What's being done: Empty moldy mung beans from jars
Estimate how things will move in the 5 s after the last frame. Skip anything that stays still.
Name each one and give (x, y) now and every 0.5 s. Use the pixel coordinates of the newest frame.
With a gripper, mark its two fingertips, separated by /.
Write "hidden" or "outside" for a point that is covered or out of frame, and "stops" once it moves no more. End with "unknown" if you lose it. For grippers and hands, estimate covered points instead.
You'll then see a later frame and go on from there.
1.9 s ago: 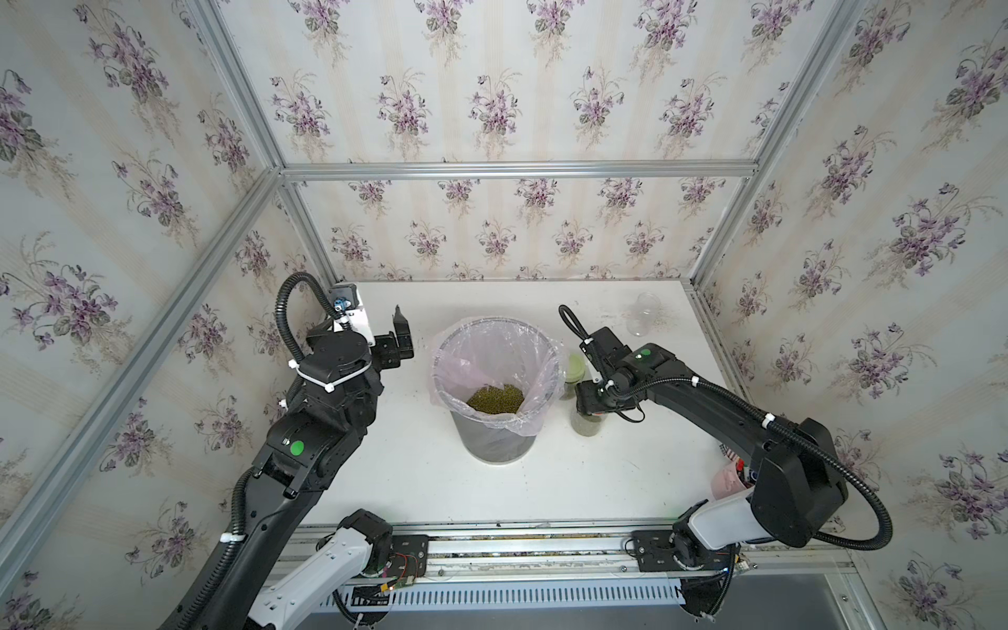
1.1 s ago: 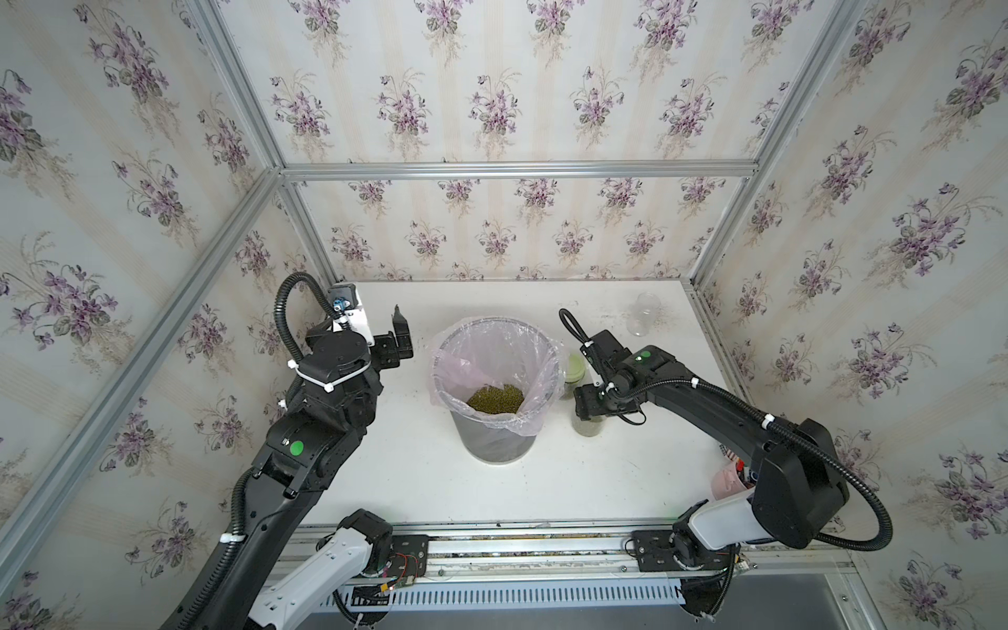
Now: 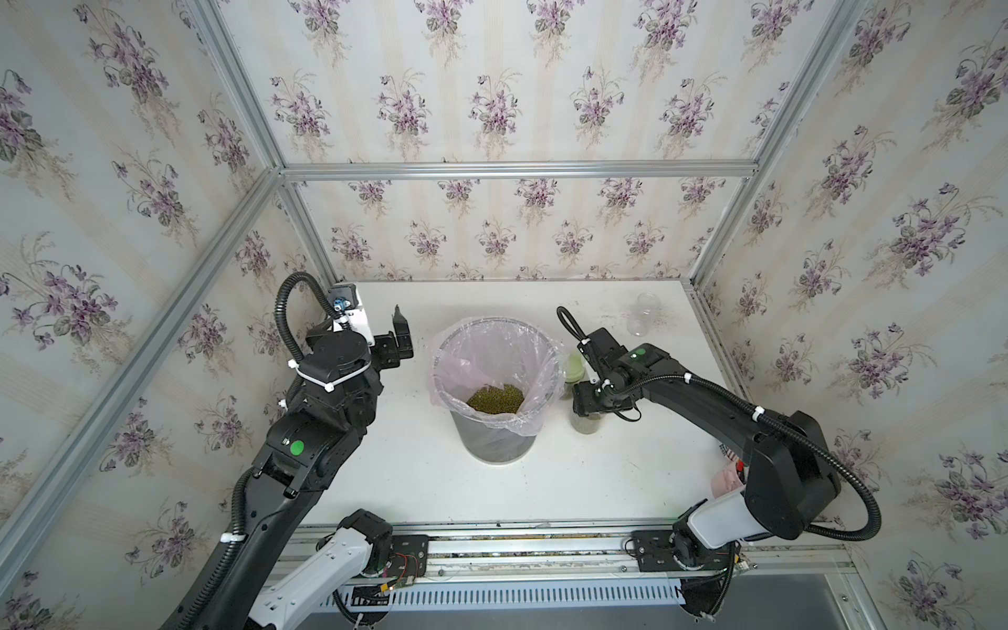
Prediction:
clear jar of mung beans: (589, 413) (592, 396) (593, 372) (592, 336) (584, 312) (554, 309) (534, 322) (521, 329) (516, 331) stops
red jar lid: hidden hidden hidden hidden hidden (580, 299) (561, 308) (550, 312) (544, 313) stops
robot's left gripper: (338, 316)/(397, 310) (338, 307)/(398, 303) (368, 285)/(426, 295) (456, 299)/(490, 346) (490, 318)/(510, 370) (496, 318)/(518, 367) (492, 311)/(517, 358) (494, 312)/(519, 359) (495, 313)/(521, 359) (498, 314)/(522, 358) (501, 320)/(520, 357)
robot's right gripper: (578, 409)/(606, 405) (582, 392)/(611, 388) (588, 366)/(618, 365) (589, 331)/(618, 331) (588, 299)/(615, 300) (556, 304)/(579, 304) (536, 317)/(559, 315) (520, 328)/(543, 323) (514, 329)/(534, 323) stops

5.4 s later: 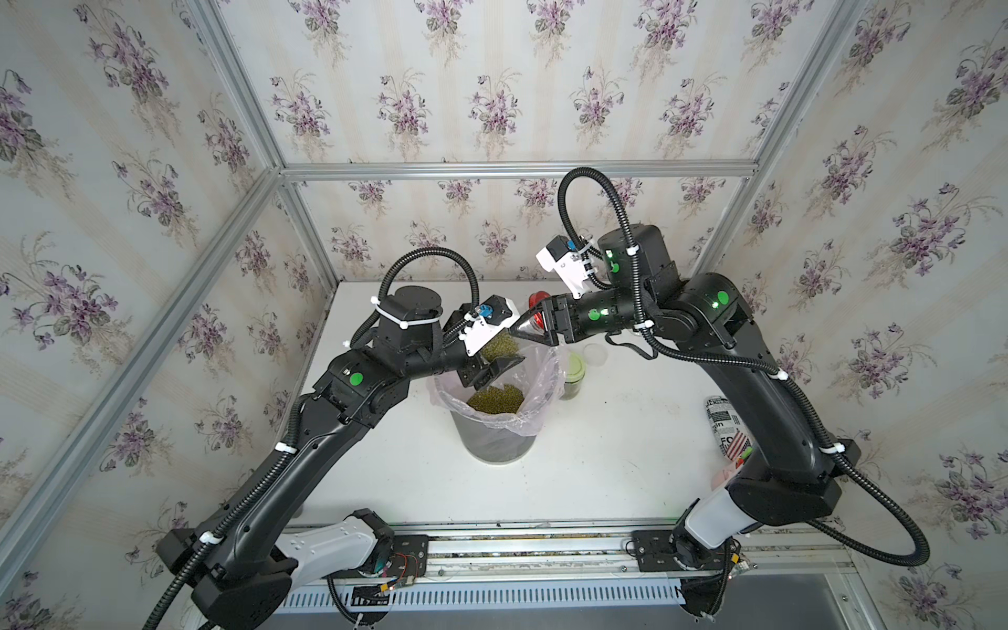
robot's right gripper: (513, 330)/(534, 324) (513, 328)/(537, 322) (516, 322)/(540, 316) (516, 315)/(540, 309) (519, 310)/(545, 304) (522, 310)/(547, 304) (523, 310)/(546, 305) (526, 312)/(547, 307) (528, 312)/(548, 307) (529, 311)/(548, 306) (531, 320)/(548, 311)

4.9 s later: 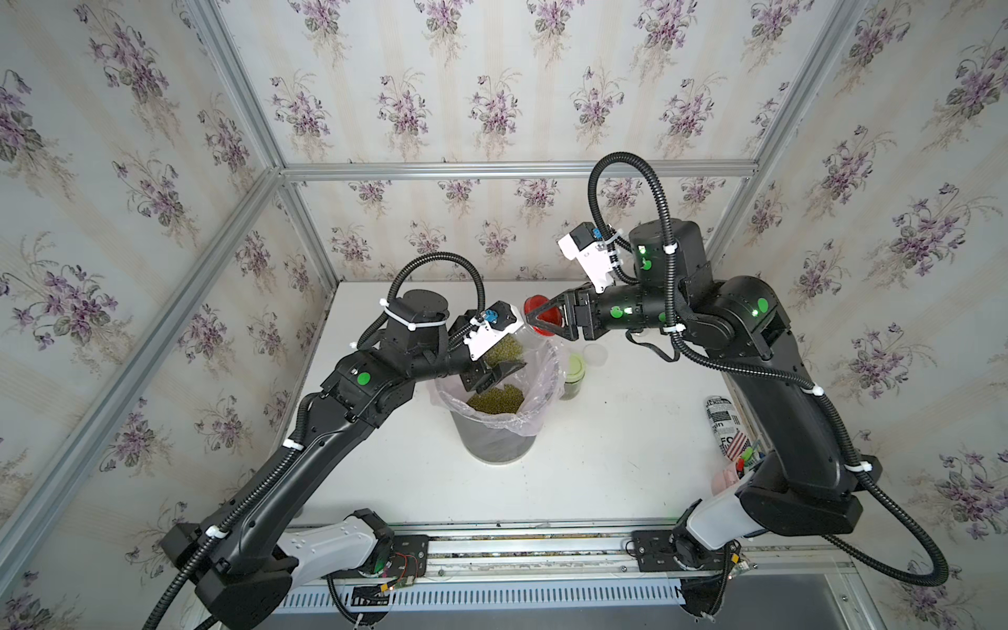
red jar lid: (542, 315) (540, 317) (541, 316) (554, 303) (591, 259) (625, 260) hidden hidden hidden hidden (617, 353)
robot's right gripper: (531, 317)/(549, 310) (528, 324)/(542, 309) (534, 324)/(541, 306) (542, 323)/(542, 303) (579, 268)/(589, 257) (615, 271)/(640, 274) (617, 331)/(639, 337) (616, 338)/(636, 345) (614, 343)/(634, 350) stops

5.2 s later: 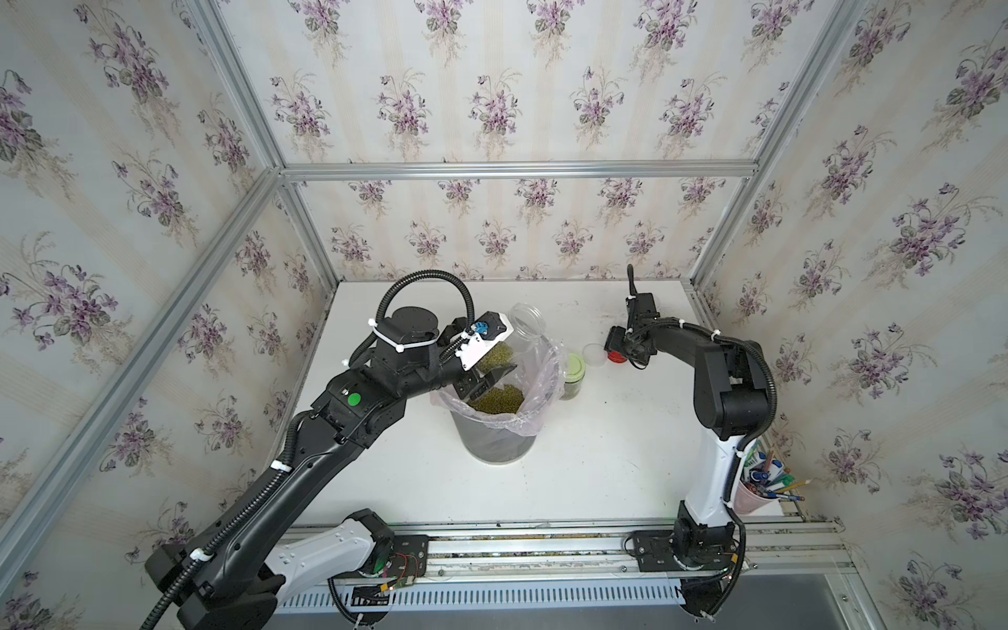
clear jar of mung beans: (510, 337) (509, 336) (501, 334) (483, 325) (469, 335) (465, 340) (466, 341) (463, 342) (460, 343) stops
robot's left gripper: (495, 331)/(514, 366) (493, 330)/(513, 365) (485, 325)/(505, 361) (457, 308)/(480, 342) (452, 316)/(467, 352) (450, 312)/(459, 349) (450, 311)/(452, 347) (452, 311)/(447, 345) (444, 303)/(435, 336) (436, 301)/(425, 333) (432, 300)/(419, 332)
robot's right gripper: (608, 346)/(632, 355) (620, 322)/(645, 333) (624, 321)/(649, 333) (615, 330)/(640, 338) (611, 337)/(636, 343) stops

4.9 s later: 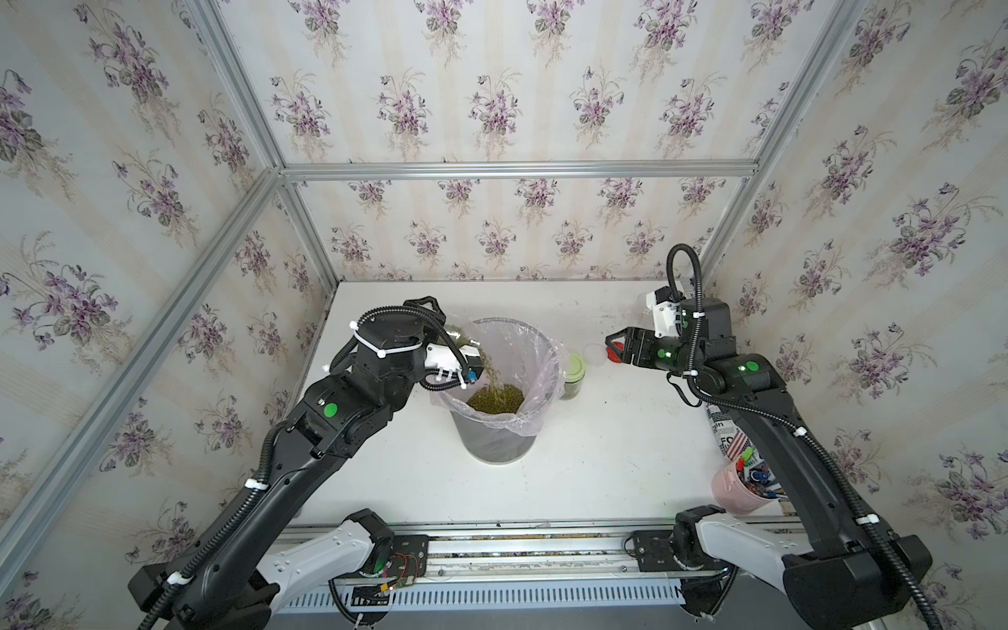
robot's left gripper: (433, 300)/(420, 332) (431, 300)/(417, 331) (435, 301)/(420, 332) (435, 304)/(421, 334) (436, 304)/(422, 334) (437, 304)/(422, 335) (438, 304)/(422, 334) (444, 304)/(425, 332) (446, 300)/(426, 327) (452, 303)/(430, 328) (461, 307)/(436, 331)

